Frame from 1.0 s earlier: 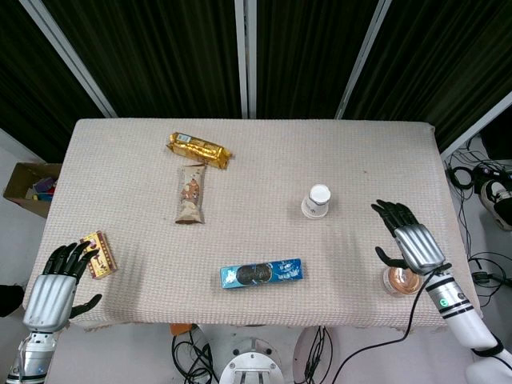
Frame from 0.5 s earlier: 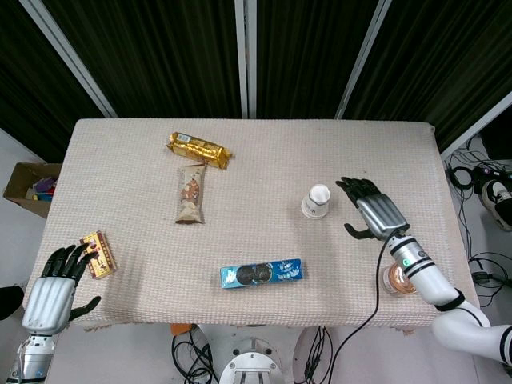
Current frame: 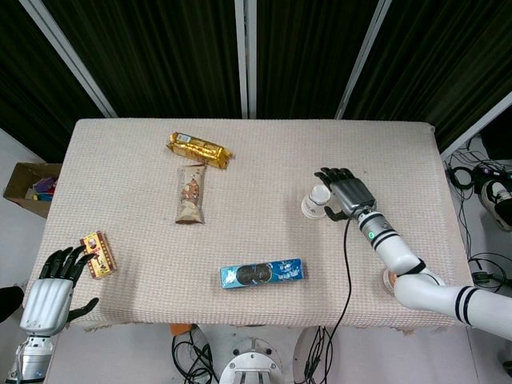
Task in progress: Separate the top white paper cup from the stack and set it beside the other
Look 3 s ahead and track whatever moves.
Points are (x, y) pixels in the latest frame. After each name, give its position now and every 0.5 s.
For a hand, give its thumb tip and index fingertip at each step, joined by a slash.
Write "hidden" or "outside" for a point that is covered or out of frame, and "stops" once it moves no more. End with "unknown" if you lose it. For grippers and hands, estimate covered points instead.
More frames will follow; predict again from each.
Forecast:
white paper cup: (317, 200) (316, 200) (317, 197) (312, 190) (291, 196) (291, 202) (290, 203)
right robot hand: (326, 208)/(315, 174) (322, 206)/(313, 182) (325, 202)/(316, 179) (322, 197)/(312, 172) (300, 201)/(289, 179) (303, 206)/(292, 180) (306, 207)/(294, 175)

